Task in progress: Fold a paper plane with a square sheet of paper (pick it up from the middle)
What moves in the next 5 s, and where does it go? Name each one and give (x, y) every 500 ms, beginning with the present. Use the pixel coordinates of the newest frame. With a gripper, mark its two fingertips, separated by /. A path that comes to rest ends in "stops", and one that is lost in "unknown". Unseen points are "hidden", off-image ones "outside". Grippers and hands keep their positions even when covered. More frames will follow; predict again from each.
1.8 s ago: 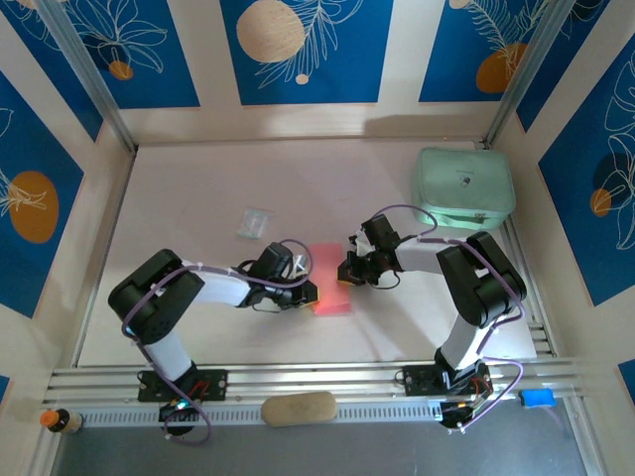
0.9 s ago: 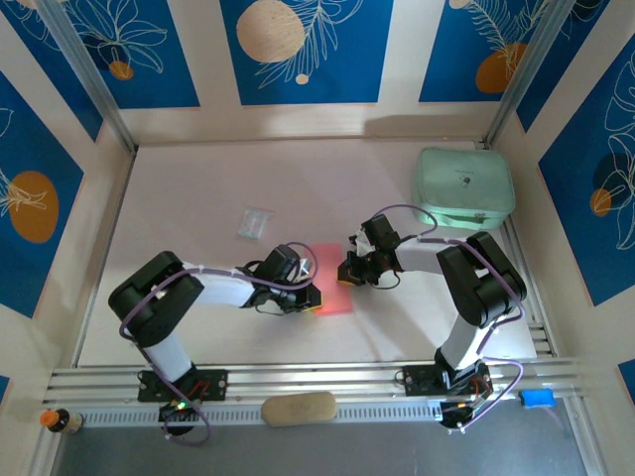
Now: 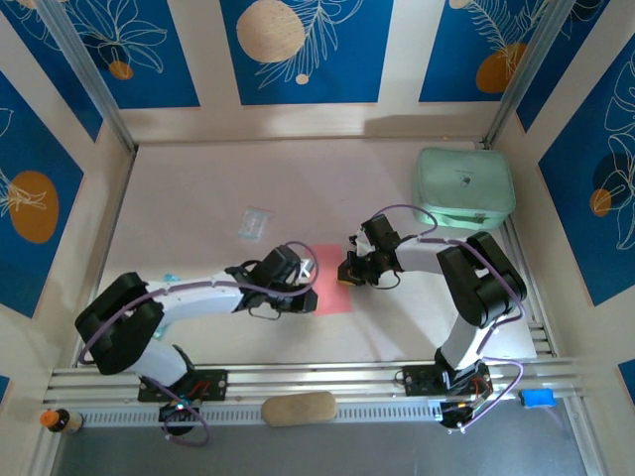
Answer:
robot's left gripper: (313, 305)/(315, 305) (318, 291)/(320, 291) (315, 281)/(316, 280) (318, 275)/(320, 274) (320, 259)/(322, 259) (314, 256)/(316, 255) (304, 241)/(306, 240) (316, 243)/(319, 241) (320, 259)/(322, 257) stops
robot's right gripper: (340, 279)/(340, 279) (340, 279)/(340, 279) (341, 280)/(341, 280) (341, 280)/(341, 280) (341, 280)/(341, 280) (341, 280)/(341, 280) (341, 280)/(341, 280) (338, 274)/(345, 276) (346, 291)/(356, 297) (347, 302)/(359, 309) (345, 305)/(354, 311)

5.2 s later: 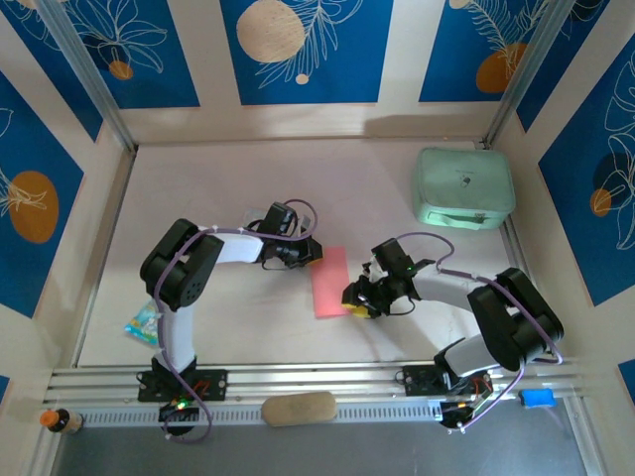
robot's right gripper: (344, 305)/(353, 311) (340, 311)/(350, 318) (344, 306)/(355, 313) (346, 305)/(357, 312) (344, 303)/(353, 310) (339, 295)/(349, 301) (334, 289)/(345, 296) (338, 287)/(348, 294) (334, 285)/(346, 293) (335, 276)/(347, 284) (337, 273)/(345, 279)

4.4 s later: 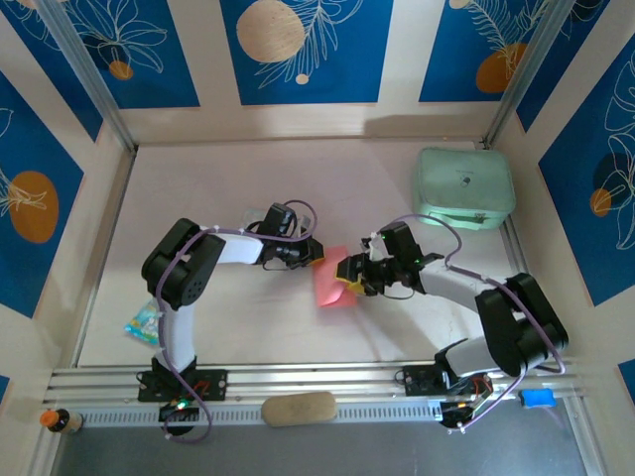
robot's left gripper: (323, 259)/(325, 258) (323, 259)/(325, 258) (324, 259)/(326, 258) (318, 250)/(325, 246) (310, 255)/(316, 254) (328, 289)/(337, 298) (341, 296)/(352, 314) (333, 295)/(342, 309) (336, 296)/(341, 304) (340, 299)/(340, 299) (342, 295)/(342, 295)
robot's right gripper: (335, 276)/(347, 284) (337, 272)/(346, 278) (339, 279)/(343, 281) (340, 290)/(341, 291) (341, 283)/(344, 286) (341, 272)/(343, 274) (341, 273)/(342, 274) (342, 273)/(343, 274) (343, 273)/(344, 273) (343, 273)/(344, 274) (352, 261)/(361, 269)

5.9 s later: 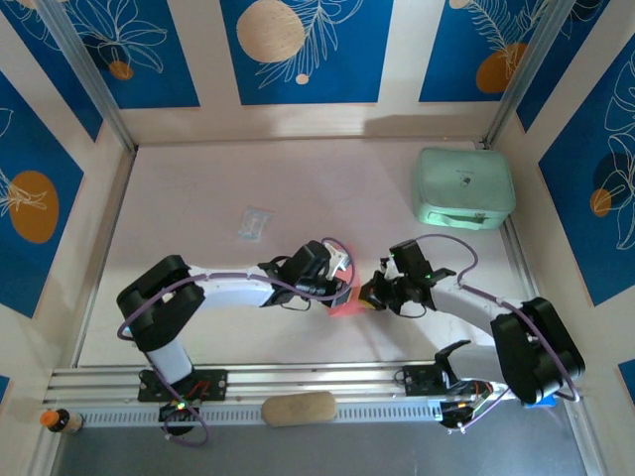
robot's left gripper: (349, 293)/(349, 293) (348, 292)/(348, 292) (339, 290)/(339, 290) (333, 287)/(333, 287) stops

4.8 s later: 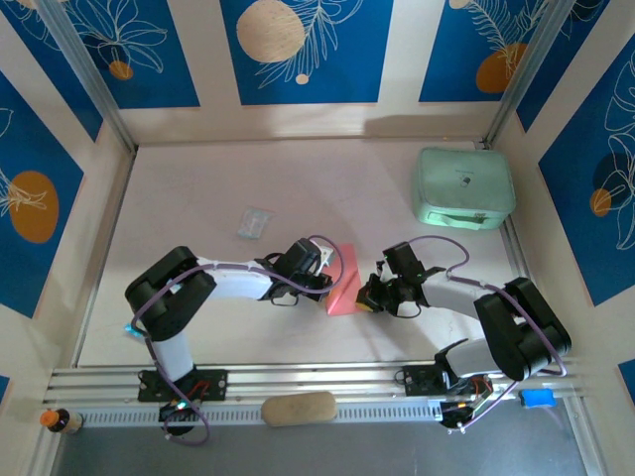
robot's left gripper: (328, 287)/(328, 287) (330, 288)/(330, 288) (331, 287)/(331, 287) (332, 287)/(332, 287) (333, 287)/(333, 287) (333, 287)/(333, 287) (333, 288)/(333, 288) (334, 288)/(334, 288) (334, 288)/(334, 288) (334, 288)/(334, 288) (331, 274)/(333, 275)
robot's right gripper: (359, 302)/(359, 302) (358, 297)/(358, 297) (341, 284)/(341, 284) (345, 290)/(345, 290) (348, 285)/(348, 285) (353, 283)/(353, 283) (358, 278)/(358, 278) (362, 278)/(362, 278) (350, 280)/(350, 280) (350, 289)/(350, 289) (348, 285)/(348, 285)

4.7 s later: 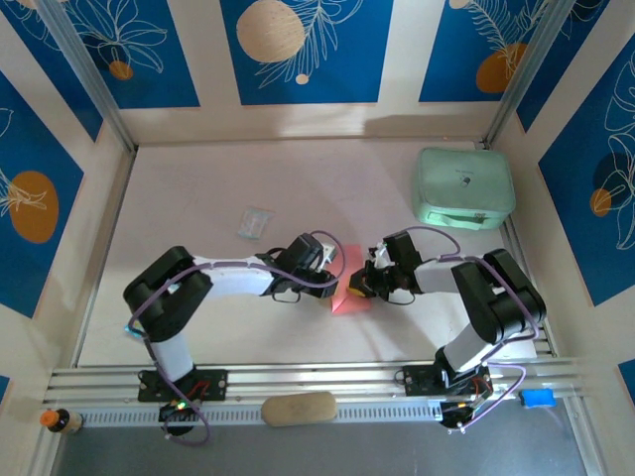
robot's left gripper: (328, 284)/(333, 286) (344, 287)/(344, 287) (350, 300)/(350, 300) (344, 305)/(344, 305) (341, 308)/(341, 308) (330, 312)/(330, 312) (341, 294)/(341, 294) stops
robot's right gripper: (349, 287)/(349, 287) (348, 285)/(348, 285) (349, 285)/(349, 285) (349, 285)/(349, 285) (349, 285)/(349, 285) (350, 284)/(350, 284) (350, 284)/(350, 284) (348, 279)/(348, 279) (345, 286)/(345, 286) (356, 277)/(356, 277) (368, 265)/(368, 265)

